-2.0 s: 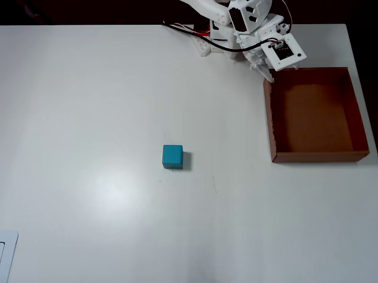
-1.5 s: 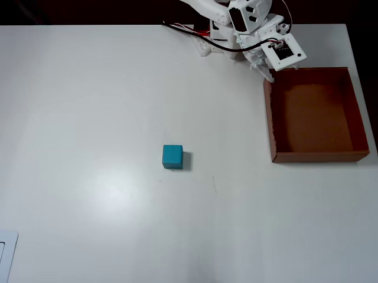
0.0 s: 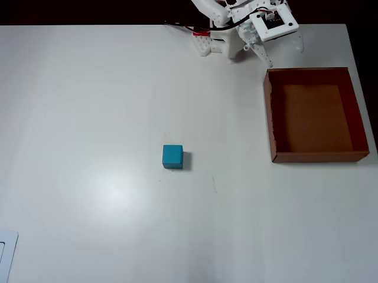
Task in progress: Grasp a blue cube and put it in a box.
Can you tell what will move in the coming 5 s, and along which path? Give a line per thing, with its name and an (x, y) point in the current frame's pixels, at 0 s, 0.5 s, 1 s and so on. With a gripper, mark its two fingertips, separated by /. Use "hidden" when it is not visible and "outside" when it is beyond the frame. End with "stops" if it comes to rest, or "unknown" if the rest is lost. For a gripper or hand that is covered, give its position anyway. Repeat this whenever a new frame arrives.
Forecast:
white robot gripper: (272, 67)/(302, 52) (256, 81)/(294, 74) (218, 104)/(262, 105) (181, 120)/(225, 126) (159, 129)/(203, 138) (155, 143)/(197, 152) (154, 148)/(192, 156) (158, 157)/(191, 163) (162, 157)/(184, 163) (162, 157)/(185, 162) (201, 136)/(225, 138)

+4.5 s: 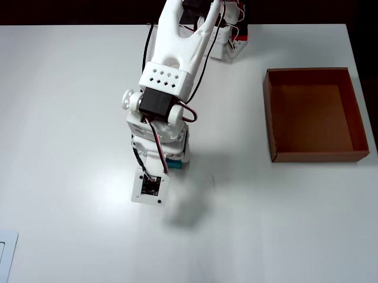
blue cube: (172, 156) hidden hidden hidden hidden (314, 111) (307, 114) stops
white robot gripper: (162, 157)/(185, 162) (201, 136)/(225, 138) (240, 115)/(265, 114) (274, 99)/(299, 96) (288, 106)/(311, 101) (302, 113)/(323, 105) (297, 116)/(318, 110) (296, 116)/(323, 108) (298, 108)/(328, 99) (291, 93)/(326, 84) (275, 85)/(312, 75)

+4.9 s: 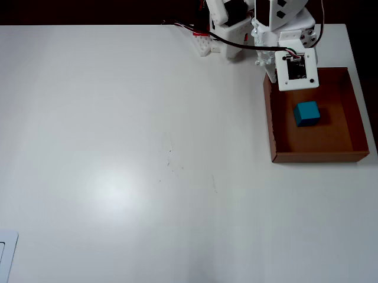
white robot gripper: (274, 83)/(311, 73) (278, 92)/(313, 81) (283, 96)/(314, 84) (275, 97)/(302, 86) (268, 94)/(294, 84) (263, 91)/(289, 82) (261, 89)/(287, 80) stops

